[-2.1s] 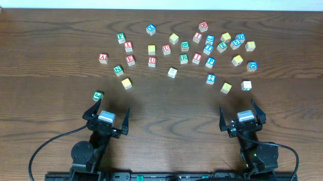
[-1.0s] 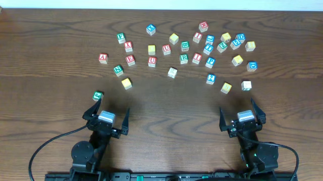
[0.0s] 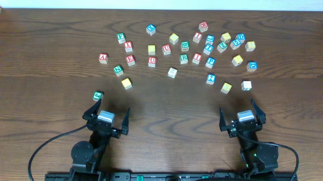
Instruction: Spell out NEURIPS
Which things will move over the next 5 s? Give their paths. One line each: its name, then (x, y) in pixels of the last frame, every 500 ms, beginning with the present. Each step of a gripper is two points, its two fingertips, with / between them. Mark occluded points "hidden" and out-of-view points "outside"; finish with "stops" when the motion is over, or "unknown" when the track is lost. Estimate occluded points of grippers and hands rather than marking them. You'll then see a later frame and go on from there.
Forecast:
robot's left gripper: (102, 100)/(128, 108) (93, 88)/(122, 95) (97, 49)/(126, 55) (99, 61)/(126, 63) (96, 68)/(121, 63) (97, 71)/(119, 60) (102, 76)/(122, 65) (103, 73)/(124, 63) (105, 76)/(125, 67) stops

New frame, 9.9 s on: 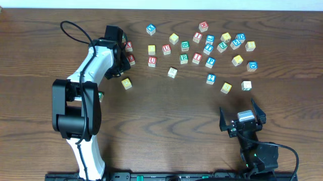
robot's left gripper: (112, 74)/(123, 68) (112, 72)/(123, 67) (111, 74)/(123, 69) (112, 73)/(123, 67) (112, 74)/(123, 69) (113, 75)/(123, 70) (113, 74)/(123, 70) (115, 74)/(121, 71) (115, 74)/(121, 71) (113, 65)/(119, 63) (110, 65)/(116, 64)

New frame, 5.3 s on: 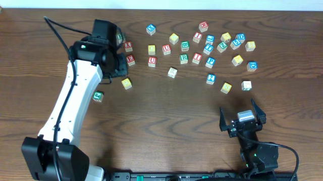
robot's left gripper: (115, 71)/(122, 70) (131, 82)/(137, 83) (133, 94)/(139, 94) (134, 94)/(140, 94) (134, 95)/(140, 95) (135, 93)/(141, 93) (133, 95)/(139, 95) (132, 96)/(138, 96) stops

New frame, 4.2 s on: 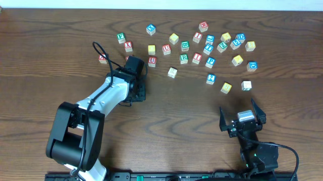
robot's left gripper: (132, 97)/(138, 97) (132, 97)/(138, 97) (130, 97)/(140, 97) (129, 99)/(139, 99) (129, 99)/(139, 99) (131, 97)/(141, 97) (131, 97)/(141, 97) (128, 93)/(138, 94) (128, 60)/(141, 60) (125, 46)/(138, 44) (126, 50)/(138, 48)

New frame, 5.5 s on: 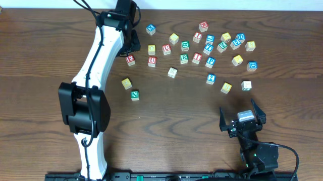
robot's left gripper: (120, 51)/(132, 48) (124, 61)/(135, 59) (125, 61)/(136, 58) (125, 58)/(136, 56) (126, 62)/(137, 60) (127, 64)/(137, 61) (126, 62)/(137, 60) (125, 62)/(134, 60) (127, 61)/(132, 60) (127, 62)/(132, 60) (129, 62)/(135, 61)

